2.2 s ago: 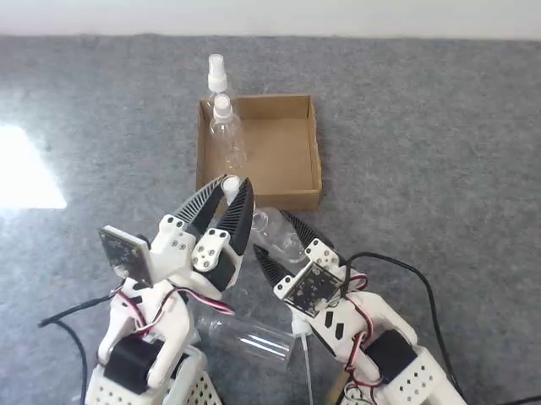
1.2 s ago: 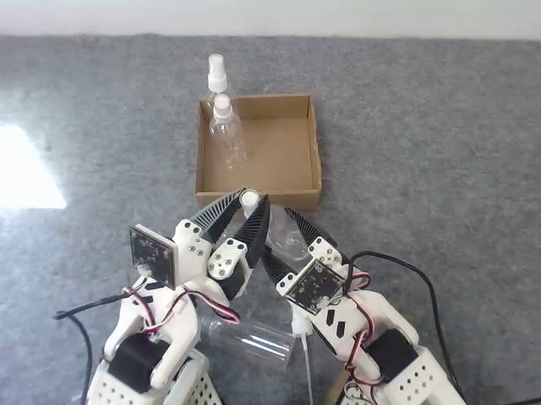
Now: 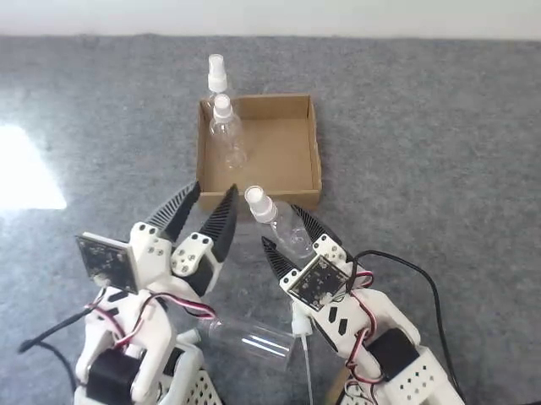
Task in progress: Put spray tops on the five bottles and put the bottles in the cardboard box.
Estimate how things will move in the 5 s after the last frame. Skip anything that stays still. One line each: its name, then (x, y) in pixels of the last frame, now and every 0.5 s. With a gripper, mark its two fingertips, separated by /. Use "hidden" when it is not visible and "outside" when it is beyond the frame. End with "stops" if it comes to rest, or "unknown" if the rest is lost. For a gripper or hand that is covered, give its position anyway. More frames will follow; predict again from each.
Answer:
white spray top: (261, 205) (262, 204) (262, 204) (269, 204) (282, 210) (291, 216) (295, 223) (294, 224) (289, 224) stops
clear plastic bottle: (289, 231) (290, 230) (290, 230) (291, 229) (286, 225) (283, 221) (282, 219) (281, 219) (284, 219) stops
left gripper: (199, 181)/(235, 184) (172, 171)/(209, 171) (195, 169)/(230, 171) (219, 172)/(254, 177) (235, 177)/(268, 185) (246, 181)/(279, 191) (252, 184)/(285, 195) (250, 183)/(283, 195) (243, 180)/(276, 191) (189, 172)/(223, 175) (156, 177)/(188, 176)
right gripper: (261, 236)/(291, 204) (262, 235)/(292, 203) (262, 235)/(292, 203) (264, 234)/(294, 202) (265, 234)/(296, 202) (265, 234)/(297, 202) (265, 234)/(296, 202) (265, 235)/(295, 202) (265, 235)/(295, 202) (269, 230)/(301, 199) (270, 230)/(302, 199)

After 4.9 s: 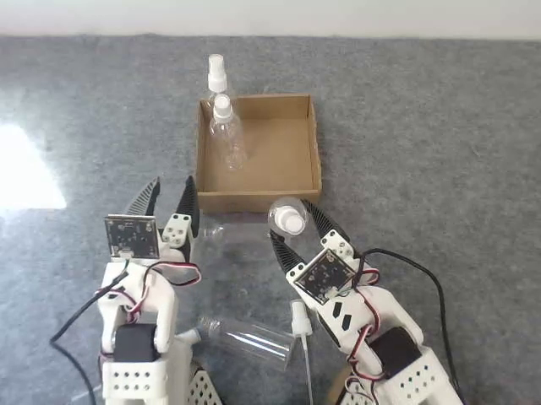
white spray top: (289, 220) (289, 221) (296, 218) (305, 215) (318, 210) (314, 195) (305, 178) (279, 155) (253, 131) (242, 115) (235, 121)
clear plastic bottle: (287, 217) (287, 218) (296, 216) (305, 212) (312, 200) (311, 191) (305, 181) (281, 168) (257, 154) (245, 142) (238, 146)
left gripper: (158, 176)/(190, 175) (147, 181)/(179, 178) (143, 182)/(175, 178) (141, 183)/(173, 179) (142, 185)/(174, 181) (142, 185)/(174, 181) (141, 185)/(173, 181) (135, 186)/(166, 181) (128, 187)/(160, 182) stops
right gripper: (270, 230)/(302, 199) (270, 230)/(302, 201) (277, 228)/(311, 198) (285, 223)/(320, 193) (290, 213)/(330, 181) (288, 205)/(328, 170) (282, 195)/(322, 160) (260, 178)/(298, 149) (237, 162)/(275, 138) (223, 148)/(261, 128) (218, 154)/(254, 134)

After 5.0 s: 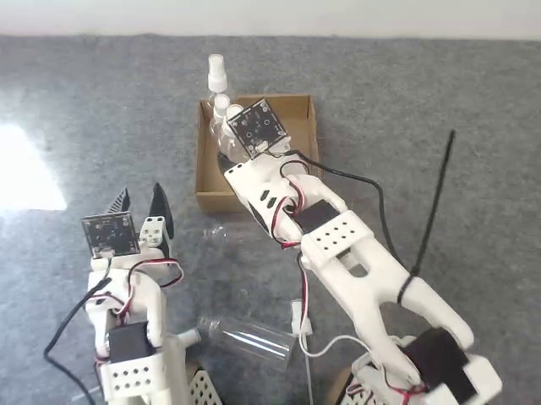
white spray top: (235, 121) (223, 138) (223, 141) (224, 144) (224, 146) (225, 148) (226, 149) hidden (223, 149) stops
clear plastic bottle: (238, 146) (227, 159) (227, 162) (227, 164) (227, 166) (228, 168) stops
right gripper: (218, 154)/(254, 134) (209, 171)/(242, 149) (209, 173)/(242, 151) (209, 174)/(242, 153) (209, 176)/(242, 155) (210, 177)/(243, 156) (212, 180)/(250, 156) (213, 185)/(265, 155) (215, 188)/(274, 154) (229, 185)/(286, 155) (244, 191)/(299, 162)

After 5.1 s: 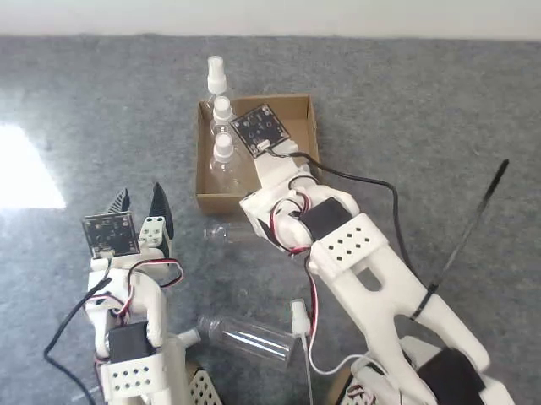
clear plastic bottle: (251, 233) (251, 233) (251, 233) hidden hidden hidden hidden hidden hidden (263, 249) (292, 246)
left gripper: (126, 187)/(157, 182) (126, 187)/(157, 182) (126, 187)/(157, 182) (110, 190)/(141, 182) (94, 193)/(125, 182) (89, 193)/(120, 182) stops
right gripper: (247, 193)/(302, 165) (269, 181)/(326, 159) (276, 186)/(337, 165) (265, 219)/(313, 178) (254, 252)/(289, 191) (249, 260)/(277, 205) (246, 258)/(269, 214) (254, 260)/(271, 221) (264, 264)/(277, 227) (274, 268)/(282, 234) (306, 266)/(316, 235)

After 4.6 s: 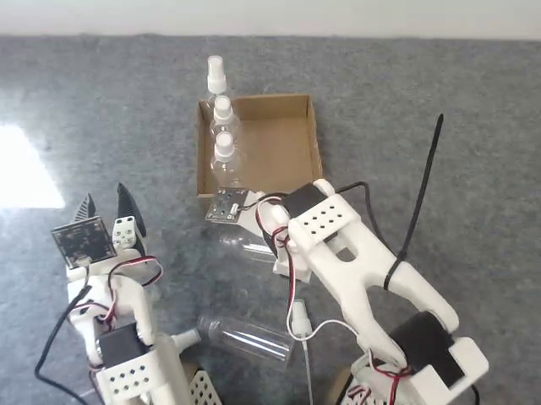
clear plastic bottle: (263, 249) (299, 245) (340, 236) (358, 246) (353, 251) hidden hidden hidden hidden hidden hidden
right gripper: (276, 268)/(283, 235) (314, 266)/(324, 235) (353, 261)/(368, 230) (369, 273)/(385, 241) (355, 273)/(377, 245) (343, 264)/(367, 240) (342, 263)/(366, 240) (340, 262)/(365, 239) (339, 263)/(369, 235) (335, 261)/(375, 226) (338, 257)/(385, 221)

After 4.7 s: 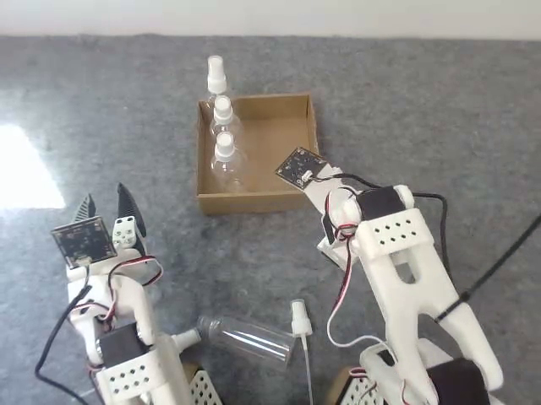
left gripper: (89, 193)/(119, 182) (89, 193)/(119, 182) (89, 193)/(119, 182) (89, 193)/(119, 182) (89, 193)/(120, 182) (94, 191)/(125, 180) (97, 183)/(130, 174) (102, 181)/(139, 174) (137, 185)/(176, 184) (176, 194)/(214, 200) (211, 214)/(250, 224)
right gripper: (333, 260)/(378, 222) (342, 255)/(390, 221) (351, 251)/(402, 219) (358, 247)/(412, 219) (374, 237)/(430, 219) (385, 229)/(444, 220) (389, 227)/(447, 220) (389, 227)/(447, 220) (389, 227)/(447, 220) (391, 226)/(449, 221) (394, 226)/(453, 224)

